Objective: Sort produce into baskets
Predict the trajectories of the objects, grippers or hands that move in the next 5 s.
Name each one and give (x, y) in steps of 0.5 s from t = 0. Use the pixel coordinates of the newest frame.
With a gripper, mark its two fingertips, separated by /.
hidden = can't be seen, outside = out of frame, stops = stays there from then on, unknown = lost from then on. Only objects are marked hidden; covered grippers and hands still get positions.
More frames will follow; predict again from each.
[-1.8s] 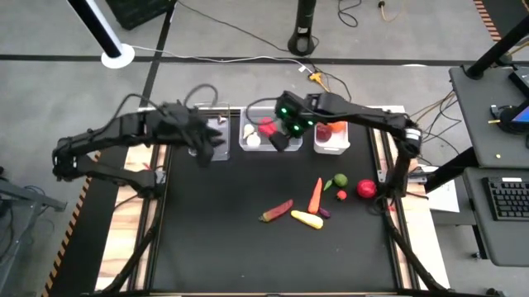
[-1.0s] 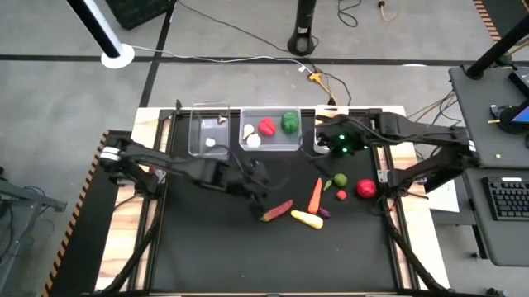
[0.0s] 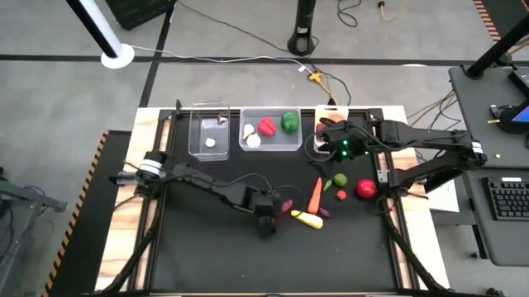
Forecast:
red chili pepper: (276, 210) (278, 210) (273, 182) (266, 150) (260, 131) (260, 135) (263, 138) stops
left gripper: (277, 217)/(274, 205) (276, 214)/(274, 207) (271, 186)/(269, 179) (264, 155)/(263, 147) (259, 135)/(257, 128) (258, 141)/(257, 133) (258, 147)/(257, 136) (257, 153)/(256, 140) (256, 152)/(253, 139) stops
right gripper: (325, 165)/(320, 154) (324, 165)/(319, 154) (327, 174)/(323, 163) (329, 180)/(326, 167) (330, 179)/(327, 167) (332, 180)/(328, 168) (335, 183)/(331, 170) (338, 185)/(334, 172) (340, 186)/(336, 173) (341, 185)/(337, 174) (333, 161)/(330, 151)

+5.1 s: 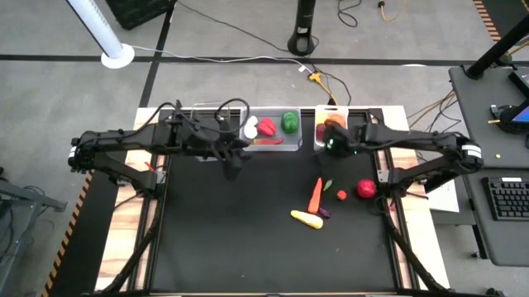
left gripper: (252, 156)/(251, 143) (249, 165)/(246, 153) (250, 164)/(246, 153) (250, 164)/(246, 152) (250, 163)/(246, 152) (260, 175)/(257, 163) (273, 191)/(270, 178) (285, 206)/(284, 192) (293, 215)/(292, 202) (297, 220)/(298, 207) (299, 222)/(302, 210)
right gripper: (331, 155)/(328, 145) (329, 128)/(326, 119) (327, 124)/(324, 114) (326, 124)/(323, 112) (330, 130)/(326, 117) (335, 146)/(331, 135) (339, 165)/(335, 155) (344, 184)/(339, 176) (345, 190)/(340, 182) stops

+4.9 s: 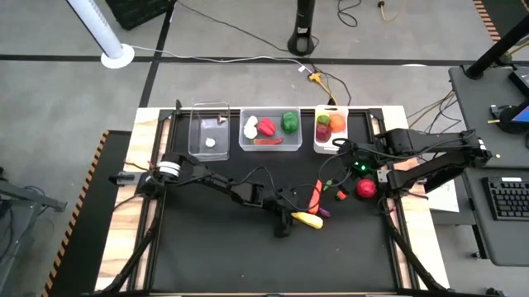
yellow corn cob: (307, 219) (308, 219) (300, 206) (286, 165) (274, 133) (273, 134) stops
left gripper: (299, 222)/(302, 210) (299, 221)/(301, 213) (292, 208)/(294, 200) (278, 169)/(280, 160) (268, 137)/(268, 129) (267, 139)/(267, 129) (267, 141)/(267, 129) (266, 142)/(265, 129) (261, 152)/(261, 139) (256, 163)/(256, 149) (257, 165)/(257, 152)

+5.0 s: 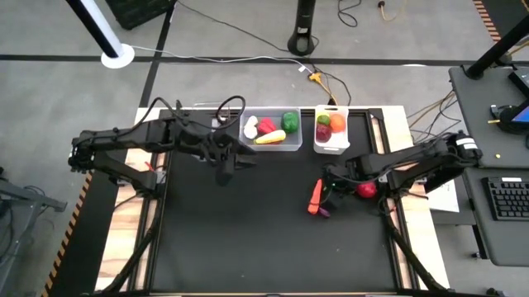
orange carrot: (315, 197) (315, 197) (315, 197) (315, 197) (315, 197) (315, 197) (315, 197) hidden hidden (307, 196) (293, 178)
left gripper: (257, 165)/(257, 152) (255, 176)/(256, 164) (254, 182)/(255, 170) (254, 180)/(254, 168) (264, 181)/(263, 168) (290, 188)/(288, 175) (311, 197)/(315, 185) (311, 202)/(318, 192) (312, 202)/(314, 192) (309, 199)/(307, 191) (297, 181)/(294, 173)
right gripper: (342, 198)/(339, 191) (338, 157)/(335, 149) (338, 135)/(335, 128) (341, 140)/(338, 132) (340, 139)/(337, 129) (342, 137)/(339, 127) stops

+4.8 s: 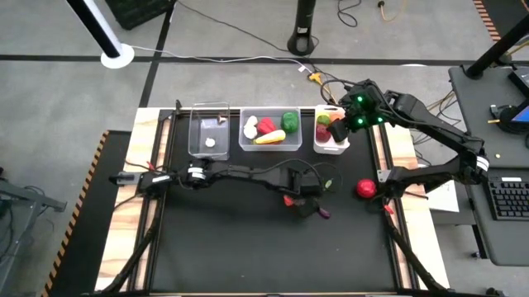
orange carrot: (300, 194) (284, 155) (272, 132) (269, 133) (266, 133) stops
left gripper: (303, 196)/(301, 189) (287, 158)/(285, 150) (275, 136)/(274, 127) (272, 137)/(270, 127) (268, 137)/(266, 128) (269, 138)/(269, 127) (272, 146)/(274, 133) (275, 163)/(274, 151) (265, 161)/(264, 148) (265, 175)/(263, 164) (271, 182)/(269, 173)
right gripper: (342, 133)/(339, 123) (345, 134)/(341, 124) (346, 137)/(342, 127) (343, 141)/(340, 131) (341, 145)/(338, 135) (338, 156)/(335, 146) (334, 171)/(330, 161) (329, 184)/(325, 175) (329, 189)/(325, 181) (326, 186)/(323, 181) (312, 185)/(311, 181)

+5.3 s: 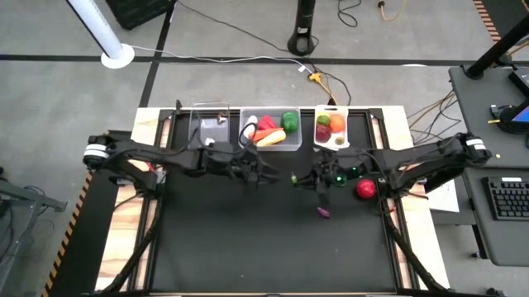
left gripper: (280, 180)/(279, 171) (291, 181)/(292, 172) (293, 182)/(293, 171) (294, 182)/(295, 171) (298, 183)/(299, 172) (299, 182)/(299, 175) (299, 181)/(299, 179) (240, 146)/(240, 143) (217, 133)/(219, 129) (219, 136)/(222, 130) (221, 138)/(225, 130)
right gripper: (294, 185)/(294, 181) (293, 186)/(293, 182) (293, 186)/(293, 182) (293, 186)/(293, 182) (293, 186)/(293, 182) (293, 187)/(293, 181) (293, 189)/(293, 180) (298, 187)/(299, 178) (306, 192)/(306, 183) (315, 202)/(313, 193) (325, 212)/(320, 203)

